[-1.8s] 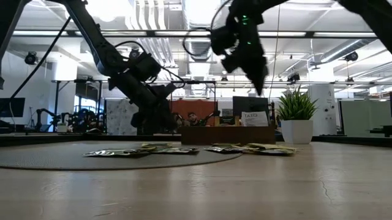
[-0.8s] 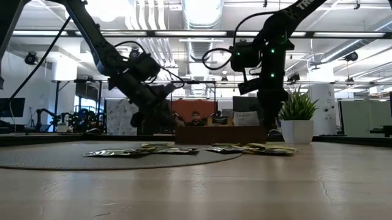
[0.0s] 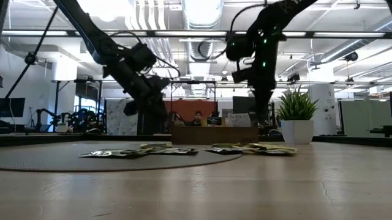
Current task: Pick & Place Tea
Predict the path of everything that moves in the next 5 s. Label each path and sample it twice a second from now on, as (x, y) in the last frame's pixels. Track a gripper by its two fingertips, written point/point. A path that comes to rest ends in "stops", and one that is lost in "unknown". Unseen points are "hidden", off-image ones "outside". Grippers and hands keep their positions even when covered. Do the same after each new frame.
round grey mat: (113, 155) (113, 155) (118, 155) (126, 156) (129, 156) (133, 156) (134, 156) (136, 156) (136, 156) (132, 156) (129, 156)
green tea packet: (156, 145) (156, 145) (162, 145) (170, 145) (174, 145) (178, 144) (179, 144) (181, 144) (182, 142) (182, 127) (183, 116)
green tea packet: (114, 153) (114, 153) (118, 153) (125, 153) (127, 153) (130, 153) (131, 153) (133, 153) (133, 153) (129, 153) (126, 153)
green tea packet: (173, 150) (173, 150) (178, 151) (185, 151) (187, 151) (191, 151) (192, 151) (193, 151) (193, 151) (189, 151) (186, 151)
dark foil tea packet: (223, 150) (223, 150) (228, 150) (236, 150) (239, 150) (243, 150) (244, 150) (246, 150) (246, 150) (242, 150) (239, 150)
robot's left gripper: (165, 121)/(168, 119) (151, 110)/(153, 107) (139, 134)/(141, 131) (154, 147)/(157, 145) (163, 129)/(166, 126) (167, 148)/(170, 146) (165, 154)/(168, 152) (168, 152)/(171, 150) (168, 152)/(171, 150) (167, 143)/(169, 140) (154, 90)/(157, 88)
robot's right gripper: (259, 117)/(259, 117) (254, 107)/(253, 109) (211, 113)/(213, 116) (187, 131)/(189, 133) (189, 133)/(192, 136) (187, 133)/(192, 136) (193, 139)/(200, 143) (188, 143)/(195, 148) (179, 135)/(184, 140) (182, 135)/(182, 135) (191, 101)/(191, 101)

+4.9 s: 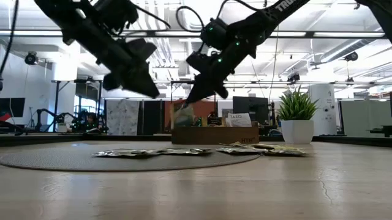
round grey mat: (129, 156) (129, 156) (129, 156) (129, 156) (129, 156) (129, 156) (129, 156) (129, 156) (129, 156) (136, 156) (139, 156)
green tea packet: (183, 115) (185, 119) (188, 125) stops
green tea packet: (126, 153) (126, 153) (126, 153) (126, 153) (126, 153) (126, 153) (126, 153) (126, 153) (126, 153) (134, 153) (140, 152)
green tea packet: (186, 151) (186, 151) (186, 151) (186, 151) (186, 151) (186, 151) (186, 151) (186, 151) (186, 151) (194, 151) (198, 152)
dark foil tea packet: (239, 150) (239, 150) (239, 150) (239, 150) (239, 150) (239, 150) (239, 150) (239, 150) (239, 150) (246, 150) (249, 150)
robot's left gripper: (155, 97)/(158, 95) (155, 90)/(158, 88) (155, 90)/(158, 89) (154, 91)/(157, 89) (155, 92)/(158, 90) (145, 104)/(147, 102) (129, 113)/(128, 110) (108, 112)/(103, 111) (93, 120)/(86, 119) (100, 157)/(92, 158) (108, 157)/(101, 159)
robot's right gripper: (187, 103)/(187, 103) (193, 112)/(193, 112) (191, 115)/(191, 115) (198, 122)/(198, 122) (195, 115)/(195, 115) (200, 101)/(201, 103) (198, 103)/(201, 108) (164, 87)/(175, 97) (147, 98)/(173, 118) (136, 129)/(163, 150) (150, 137)/(174, 152)

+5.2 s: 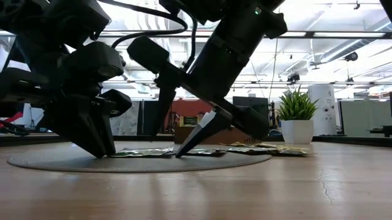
green tea packet: (141, 152) (138, 152) (134, 153) (153, 126) (178, 96) (192, 113) (190, 118) (189, 123) (190, 127) stops
robot's left gripper: (108, 157)/(101, 158) (108, 157)/(101, 158) (109, 156)/(103, 158) (123, 111)/(120, 109) (137, 49)/(137, 45) (140, 47)/(142, 44) (144, 57)/(146, 56) (143, 60)/(146, 58) (143, 60)/(146, 58) (149, 59)/(151, 56) (147, 59)/(149, 57)
robot's right gripper: (153, 143)/(177, 157) (157, 149)/(169, 156) (158, 150)/(160, 150) (173, 106)/(173, 106) (188, 81)/(188, 81) (198, 102)/(198, 102) (196, 109)/(196, 109) (195, 114)/(195, 114) (195, 116)/(196, 115) (191, 93)/(192, 93) (198, 91)/(199, 91)

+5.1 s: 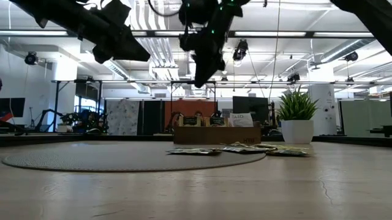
round grey mat: (134, 156) (134, 156) (134, 156) (134, 156) (134, 156) (134, 156) (134, 156) (134, 156) (134, 156) (127, 157) (117, 158)
dark foil tea packet: (243, 149) (243, 149) (243, 149) (243, 149) (243, 149) (243, 149) (243, 149) (243, 149) (243, 149) (238, 149) (229, 148)
robot's left gripper: (147, 59)/(149, 57) (147, 59)/(149, 57) (147, 59)/(149, 57) (147, 59)/(149, 57) (147, 59)/(149, 57) (152, 52)/(154, 48) (162, 32)/(163, 26) (170, 84)/(171, 78) (169, 126)/(169, 124) (172, 150)/(172, 148) (176, 153)/(175, 151)
robot's right gripper: (197, 87)/(198, 88) (208, 49)/(209, 51) (264, 28)/(264, 31) (255, 37)/(256, 42) (266, 92)/(269, 96) (253, 91)/(263, 103) (233, 111)/(246, 126) (207, 130)/(225, 147) (209, 139)/(228, 154) (208, 139)/(226, 154) (207, 140)/(222, 152)

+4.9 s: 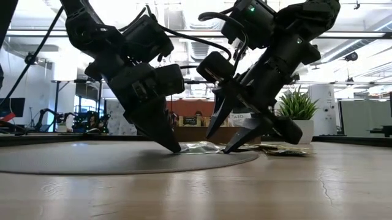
round grey mat: (119, 158) (112, 159) (110, 159) (111, 159) (113, 159) (115, 159) stops
green tea packet: (197, 148) (195, 148) (194, 148) (194, 148) (194, 149) (195, 149) (190, 139) (181, 125) (182, 113) (190, 116) (189, 126)
dark foil tea packet: (232, 149) (221, 147) stops
robot's left gripper: (176, 153)/(175, 151) (177, 152)/(177, 150) (180, 151)/(180, 149) (180, 151)/(180, 149) (182, 153)/(182, 151) (186, 153)/(185, 151) (186, 152)/(186, 150) (183, 116)/(183, 111) (160, 66)/(160, 62) (150, 60)/(151, 56) (149, 64)/(150, 60)
robot's right gripper: (207, 140)/(223, 153) (207, 140)/(218, 149) (211, 143)/(215, 146) (212, 144)/(219, 149) (211, 144)/(218, 149) (214, 147)/(217, 149) (215, 147)/(215, 147) (200, 123)/(200, 123) (191, 93)/(191, 93) (200, 101)/(200, 101) (192, 113)/(192, 113)

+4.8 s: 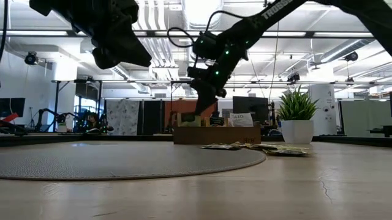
robot's left gripper: (149, 64)/(150, 60) (149, 64)/(150, 60) (149, 64)/(150, 61) (149, 64)/(150, 61) (149, 65)/(151, 62) (153, 78)/(155, 75) (153, 80)/(155, 79) (154, 82)/(155, 81) (153, 82)/(155, 81) (154, 82)/(155, 80) (161, 92)/(162, 90)
robot's right gripper: (195, 114)/(195, 114) (195, 114)/(195, 114) (199, 119)/(199, 119) (199, 117)/(201, 115) (192, 112)/(194, 110) (189, 104)/(190, 102) (186, 110)/(187, 109) (184, 110)/(185, 109) (184, 115)/(185, 114) (185, 109)/(185, 109) (196, 114)/(197, 113)

